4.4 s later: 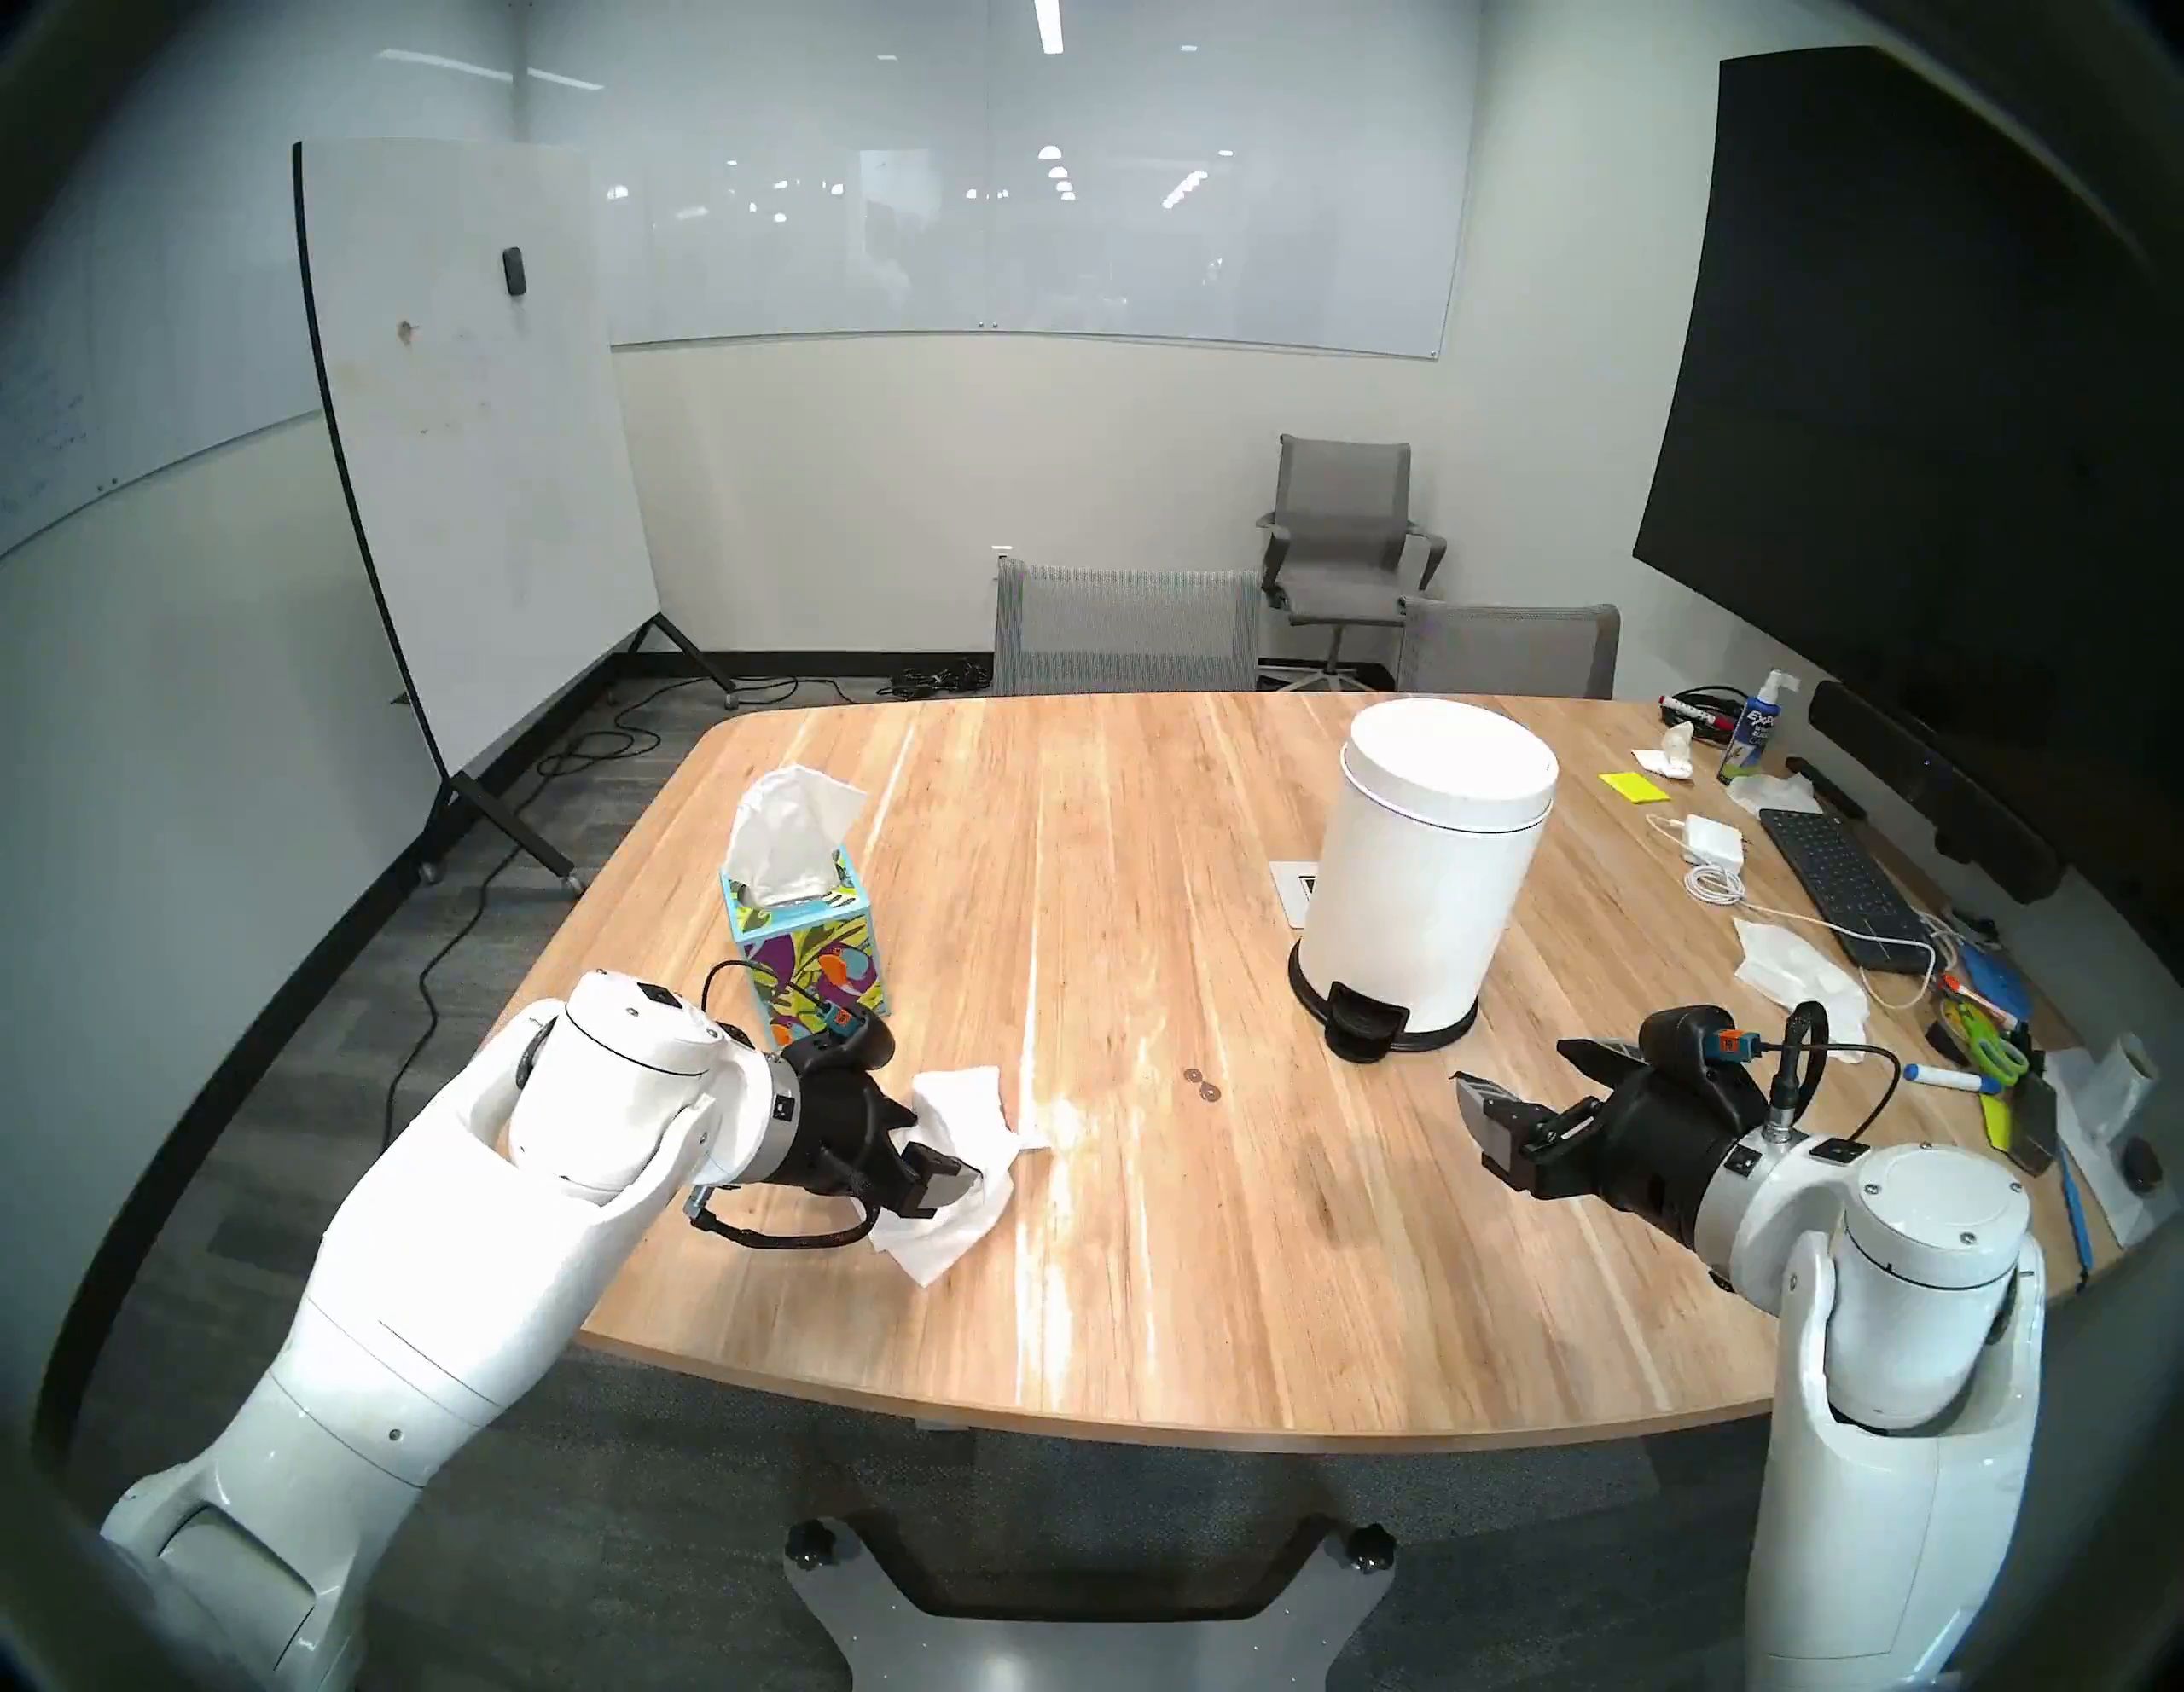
white tissue: (949, 1173) (951, 1170) (953, 1167) (955, 1163) (964, 1155) (976, 1143) (990, 1116) (986, 1095) (973, 1078) (961, 1086) (967, 1102)
robot's left gripper: (917, 1115)/(982, 1170) (945, 1117)/(965, 1134) (948, 1135)/(951, 1138) (959, 1162)/(961, 1164) (976, 1155)/(979, 1157) (998, 1142)/(1000, 1144) (1006, 1102)/(1008, 1103) (1005, 1082)/(1007, 1084) (987, 1066)/(989, 1067) (962, 1097)/(964, 1099) (972, 1121)/(974, 1123)

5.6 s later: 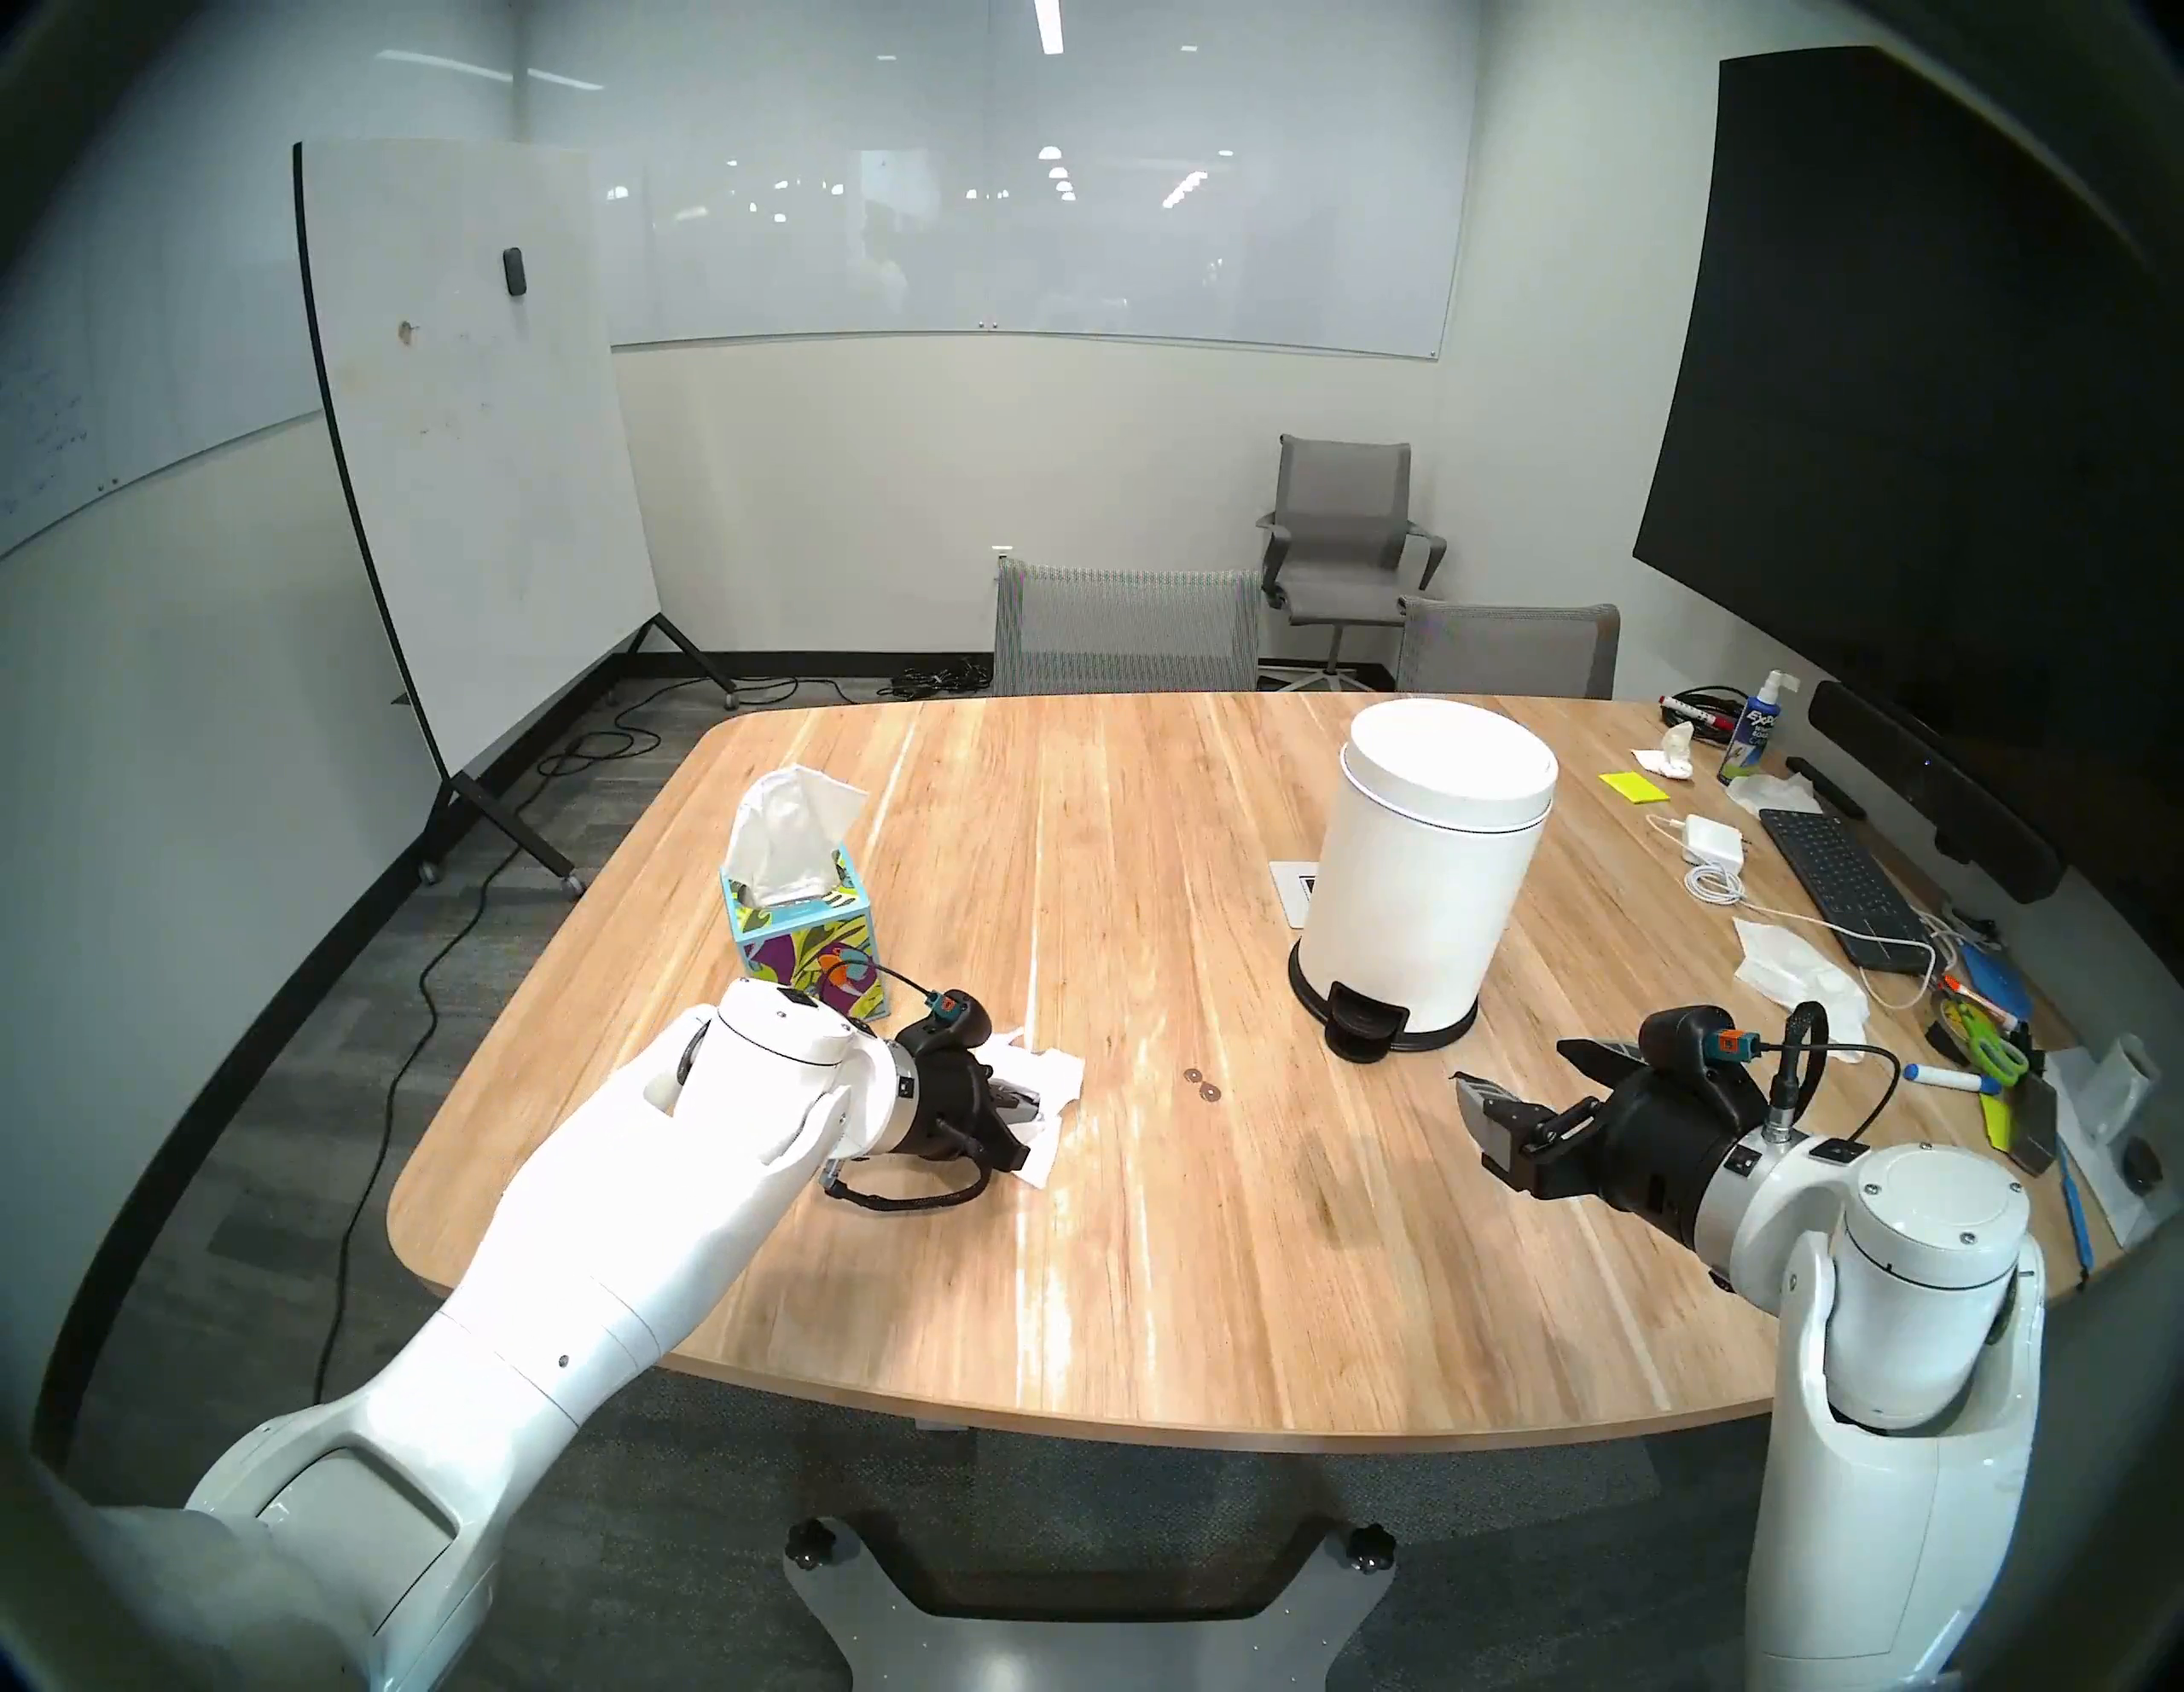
white tissue: (1017, 1102) (1022, 1073) (999, 1049) (976, 1046) (968, 1055) (977, 1073) (999, 1091) (992, 1070) (985, 1049) (952, 1033) (945, 1070)
robot's left gripper: (1037, 1107)/(1039, 1109) (1050, 1073)/(1052, 1074) (1018, 1044)/(1021, 1046) (989, 1045)/(991, 1046) (976, 1068)/(978, 1070) (982, 1106)/(984, 1108) (1011, 1125)/(1013, 1127) (1054, 1091)/(1057, 1092) (1025, 1057)/(1027, 1059) (952, 1029)/(954, 1031) (940, 1081)/(942, 1082)

